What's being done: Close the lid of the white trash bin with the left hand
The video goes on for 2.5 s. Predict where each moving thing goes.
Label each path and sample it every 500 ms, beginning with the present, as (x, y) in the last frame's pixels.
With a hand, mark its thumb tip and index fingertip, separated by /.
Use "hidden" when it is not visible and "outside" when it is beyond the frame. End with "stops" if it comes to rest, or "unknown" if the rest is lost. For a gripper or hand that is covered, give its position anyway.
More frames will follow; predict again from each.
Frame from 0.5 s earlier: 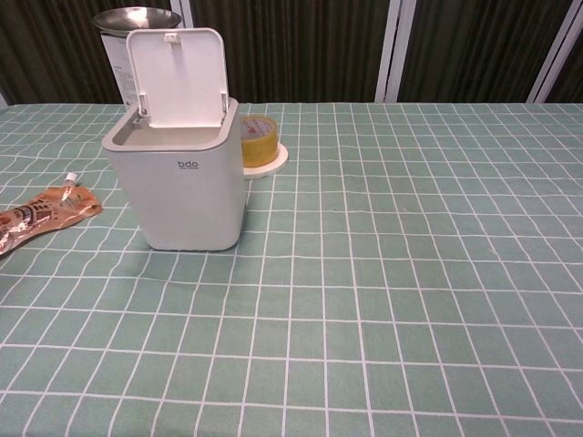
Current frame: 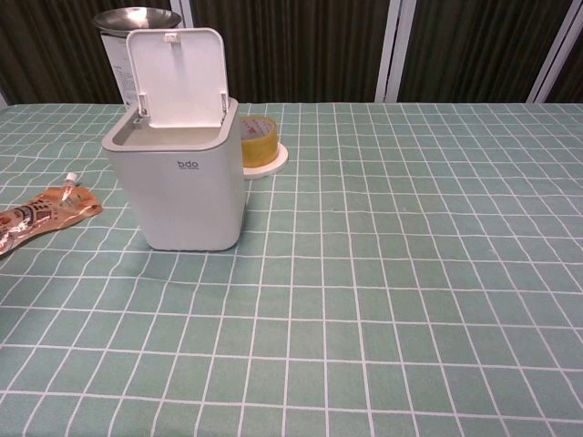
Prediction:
white trash bin lid: (179, 78) (179, 78) (178, 78) (175, 83) (171, 107) (178, 122)
left robot hand: outside (53, 22)/(96, 4) (141, 34)/(175, 15) (161, 70)/(183, 42) (123, 125)/(165, 106) (121, 165)/(167, 142)

